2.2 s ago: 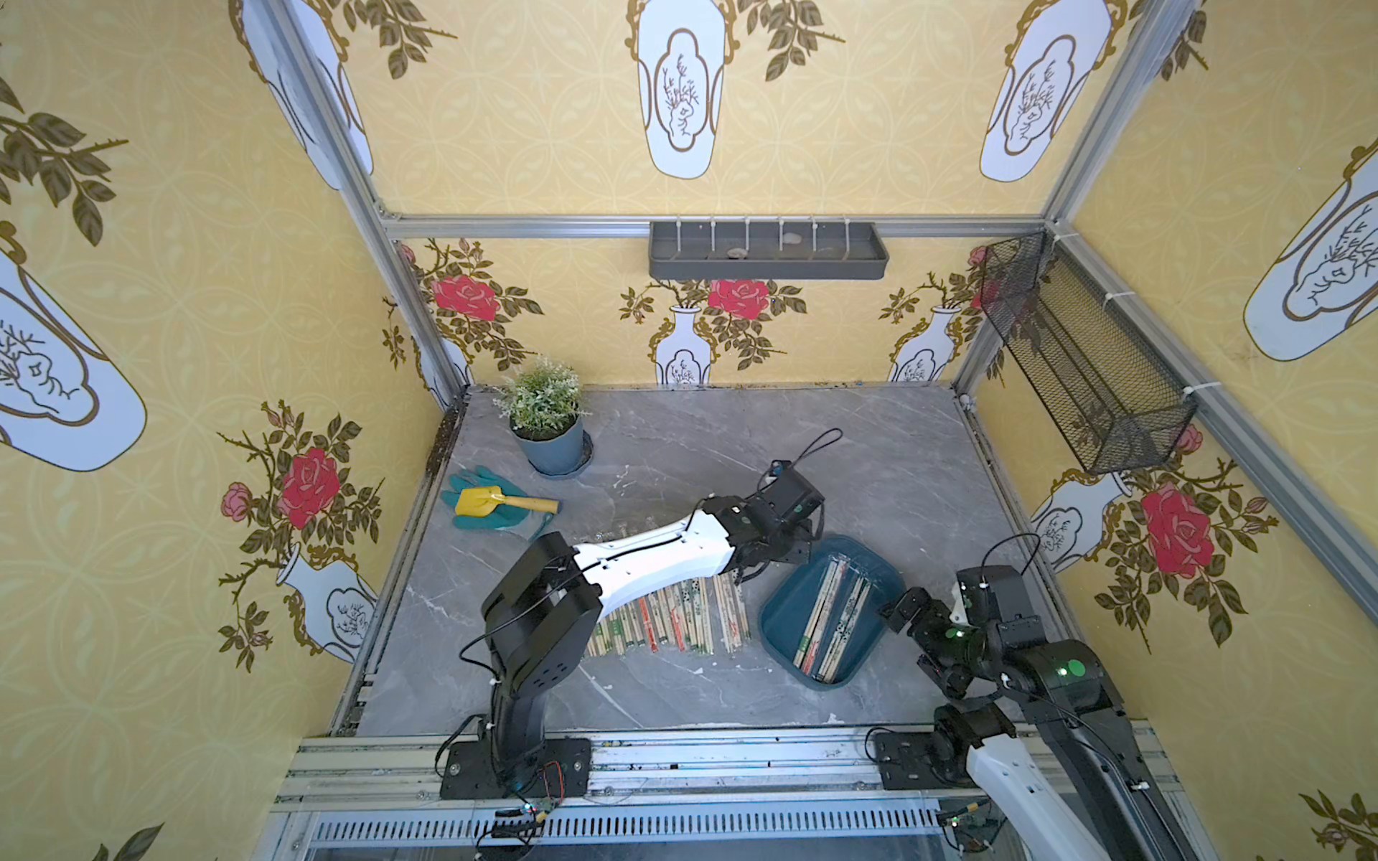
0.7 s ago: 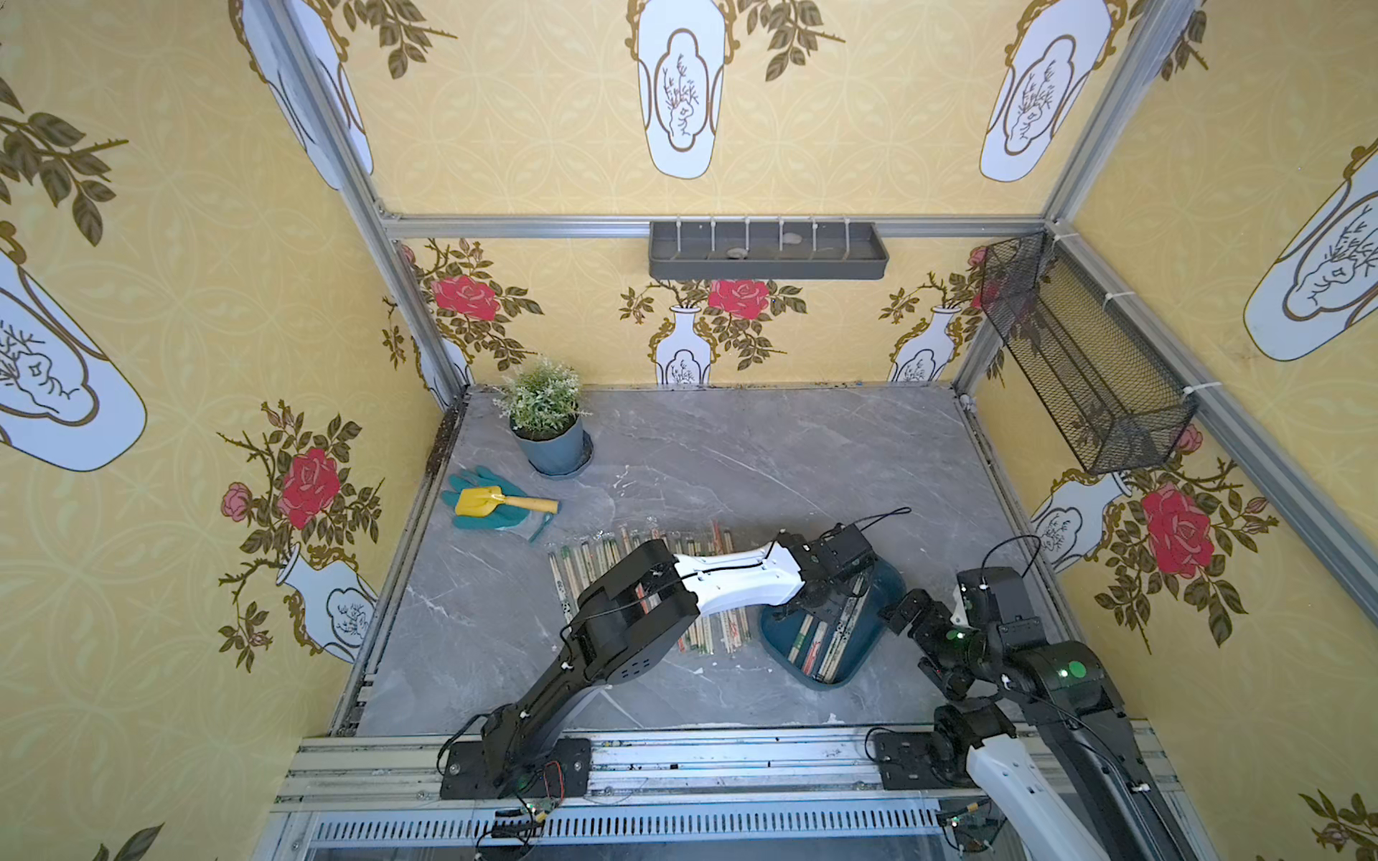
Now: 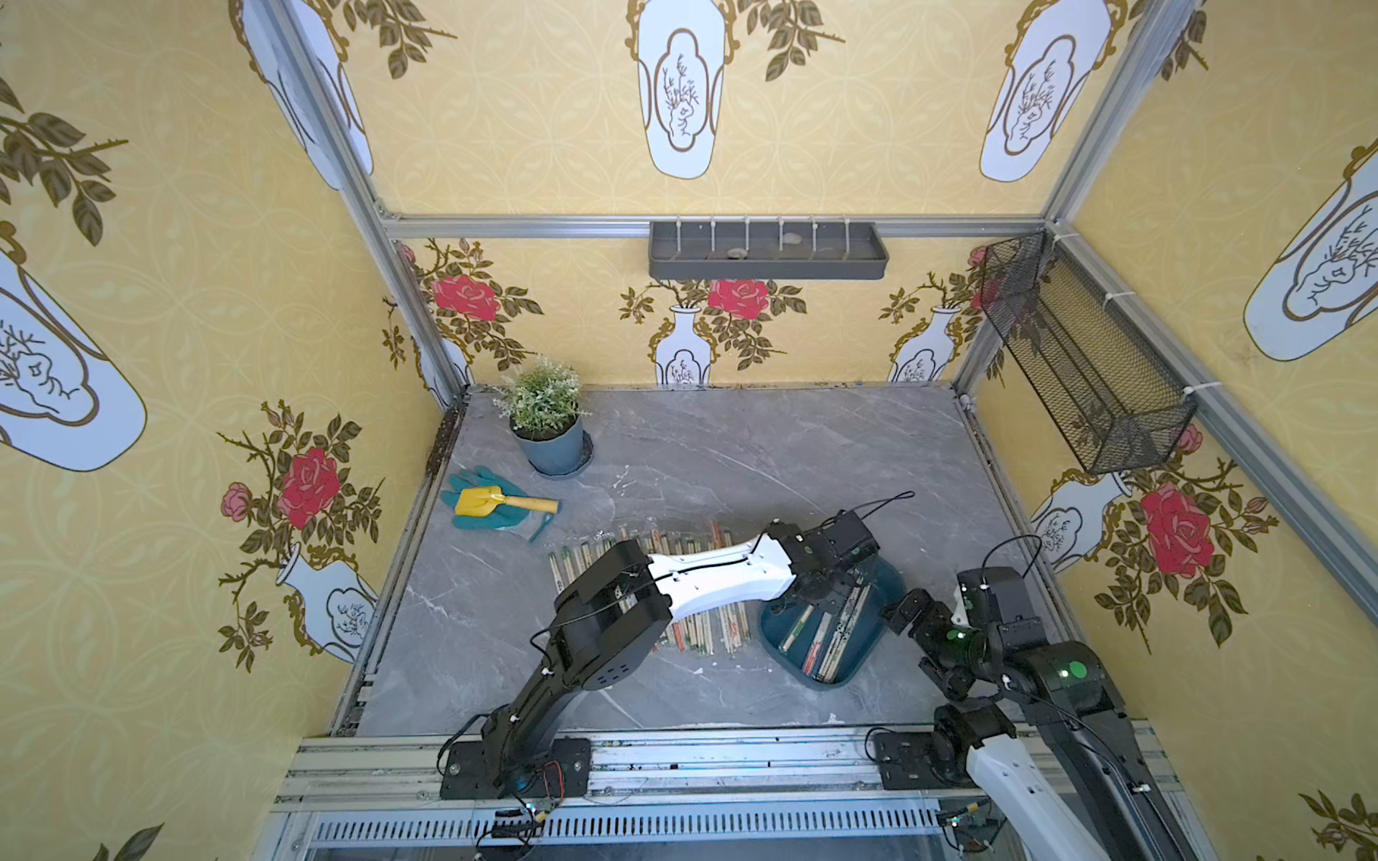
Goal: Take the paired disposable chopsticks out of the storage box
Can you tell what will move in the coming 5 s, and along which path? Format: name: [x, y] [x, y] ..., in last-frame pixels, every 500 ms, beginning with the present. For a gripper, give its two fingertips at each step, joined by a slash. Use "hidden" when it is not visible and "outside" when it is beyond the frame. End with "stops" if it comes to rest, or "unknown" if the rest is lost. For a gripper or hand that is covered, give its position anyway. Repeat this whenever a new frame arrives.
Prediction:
chopstick pair in green-printed wrapper: [812, 603] [769, 557] [734, 561] [743, 578] [748, 581] stops
robot's left gripper: [823, 586]/[826, 588] [775, 534]/[778, 535] [729, 544]/[733, 544] [743, 558]/[746, 558] [745, 566]/[756, 564] [746, 541]/[768, 538] [803, 543]/[827, 551] [824, 586]/[846, 597] [819, 603]/[839, 614] [827, 604]/[832, 607] [833, 595]/[839, 598]

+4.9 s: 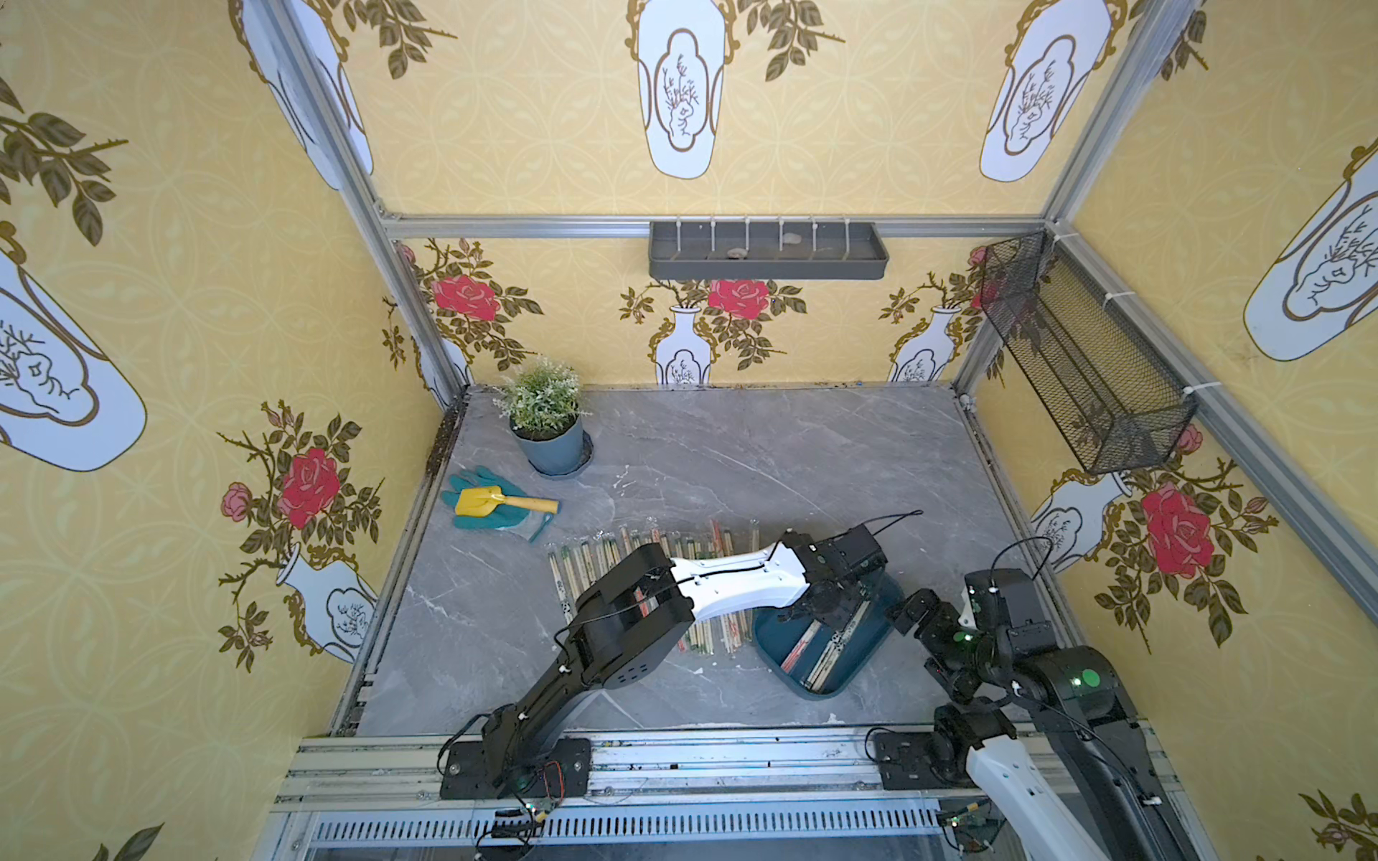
chopstick pair in red-printed wrapper: [818, 622] [801, 588] [682, 571] [576, 592] [547, 606] stops
chopstick pair in clear wrapper: [838, 637] [838, 637] [838, 637] [838, 637] [838, 637] [838, 637] [838, 637] [838, 637] [838, 637] [820, 623] [801, 606]
chopstick pair in clear wrapper: [844, 639] [844, 639] [844, 639] [844, 639] [844, 639] [844, 639] [844, 639] [844, 639] [844, 639] [828, 627] [808, 611]
robot's left gripper: [828, 605]/[833, 608] [825, 561]/[830, 563] [712, 520]/[718, 520] [560, 567]/[566, 565] [535, 584]/[541, 582] [529, 590]/[552, 580] [630, 513]/[660, 511] [801, 560]/[828, 576] [840, 604]/[864, 625] [829, 607]/[850, 628] [806, 576]/[830, 596]
robot's right gripper: [886, 612]/[925, 662] [886, 612]/[925, 662] [883, 605]/[922, 654] [872, 588]/[911, 632] [870, 573]/[908, 615] [870, 573]/[908, 615] [873, 567]/[913, 613] [923, 566]/[959, 622] stops

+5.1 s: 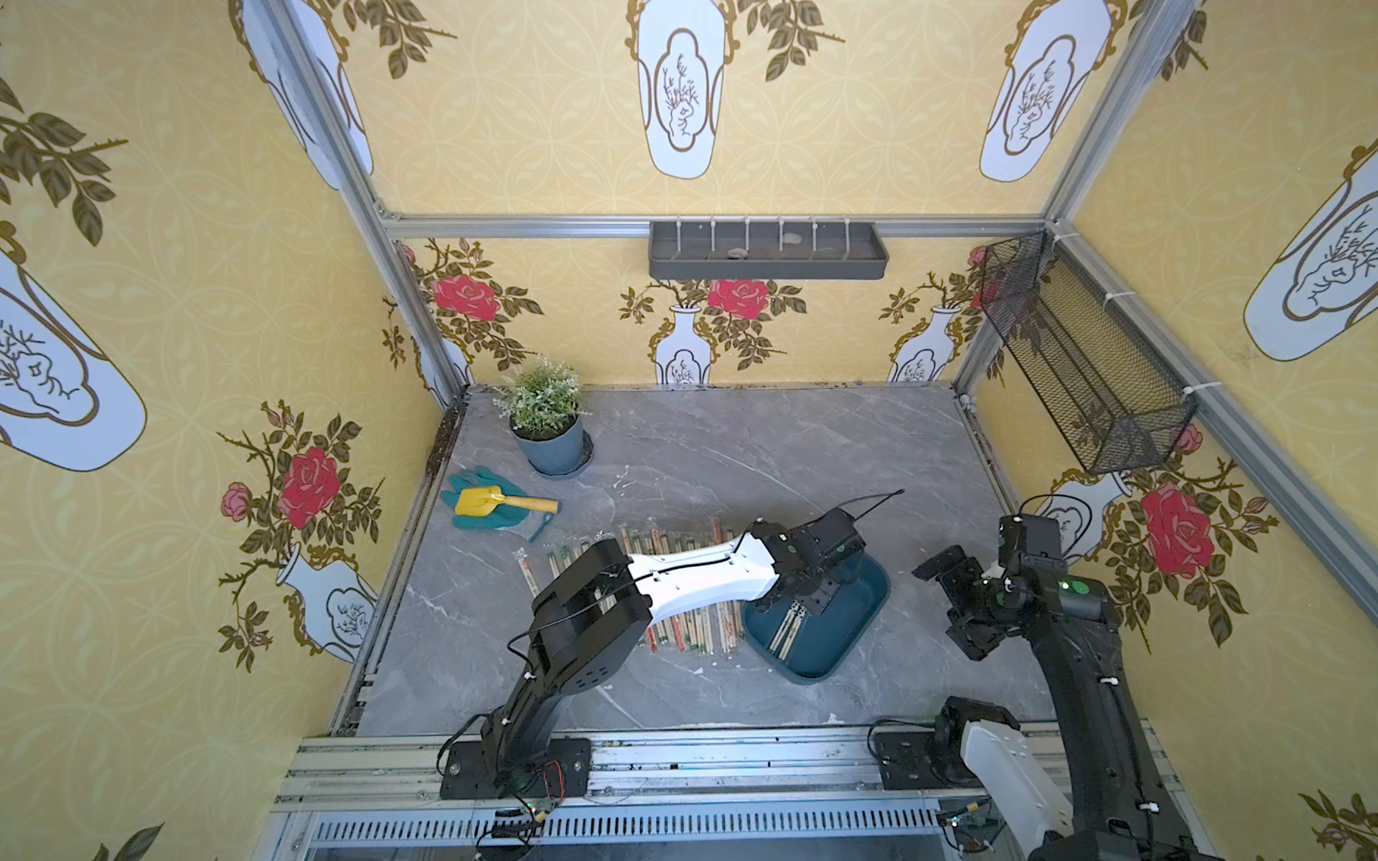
chopstick pair in clear wrapper: [799, 603] [799, 603] [803, 603] [810, 598] [787, 566] [724, 566] [707, 589] stops
robot's left gripper: [803, 575]/[824, 591] [795, 585]/[811, 596] [804, 591]/[811, 596] [823, 593]/[825, 595] [811, 549]/[813, 550] [721, 540]/[723, 539] [707, 564]/[709, 564] [713, 543]/[736, 540] [815, 554]/[839, 567] [821, 601]/[842, 618] [824, 605]/[839, 617]

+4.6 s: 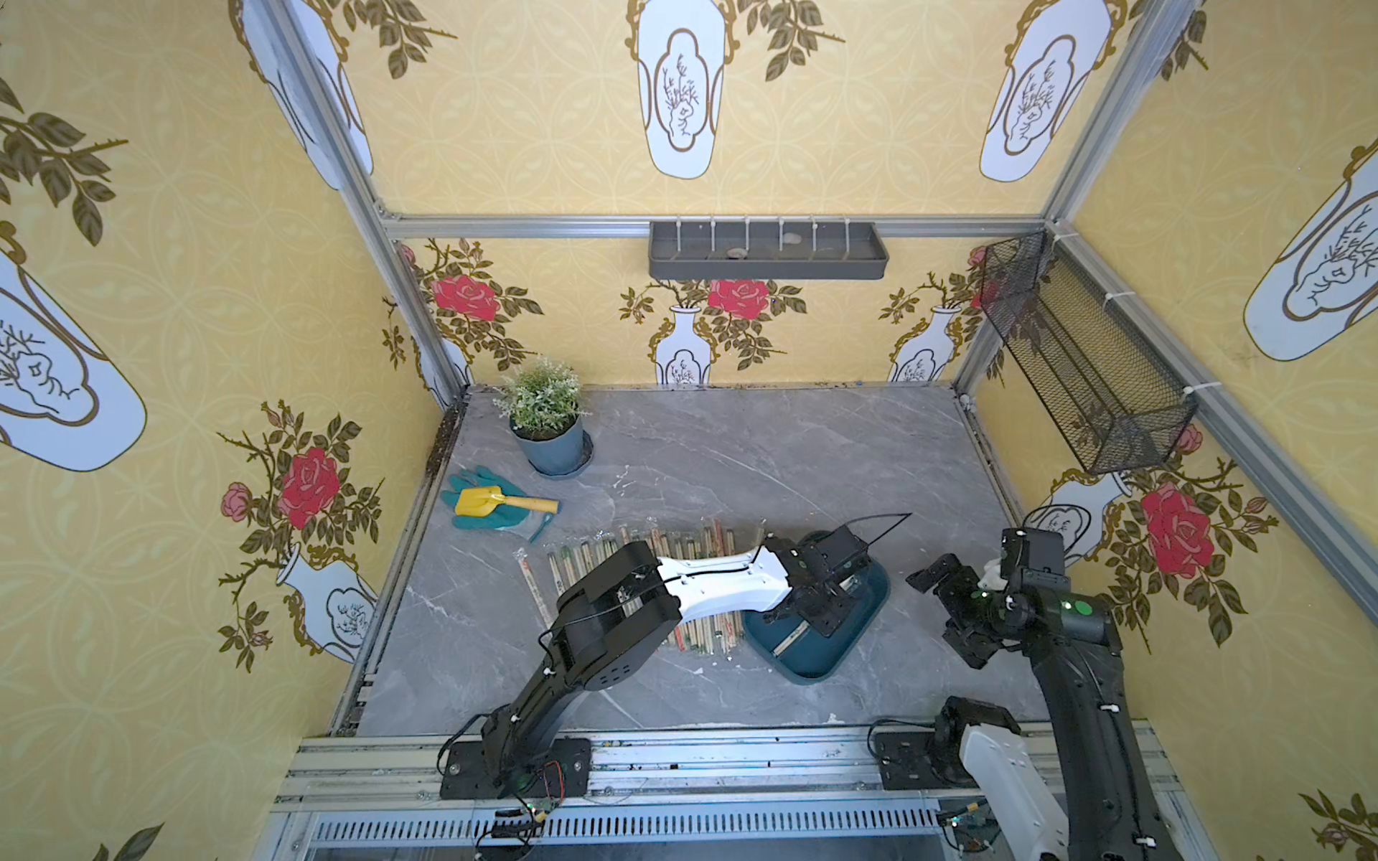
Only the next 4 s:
chopstick pair in clear wrapper: [816, 616] [816, 616] [732, 594] [648, 573] [582, 585] [558, 602] stops
robot's left gripper: [820, 604]/[840, 621] [827, 606]/[836, 614] [834, 603]/[835, 605] [723, 520]/[726, 520] [560, 580]/[562, 578] [536, 597]/[549, 587] [497, 519]/[554, 494] [478, 525]/[538, 517] [492, 523]/[548, 519]
robot's right gripper: [910, 579]/[944, 632] [911, 578]/[945, 631] [912, 576]/[946, 629] [908, 564]/[941, 616] [904, 539]/[933, 589] [927, 505]/[954, 555] [988, 479]/[1021, 528] [921, 541]/[972, 564] [921, 521]/[973, 540]

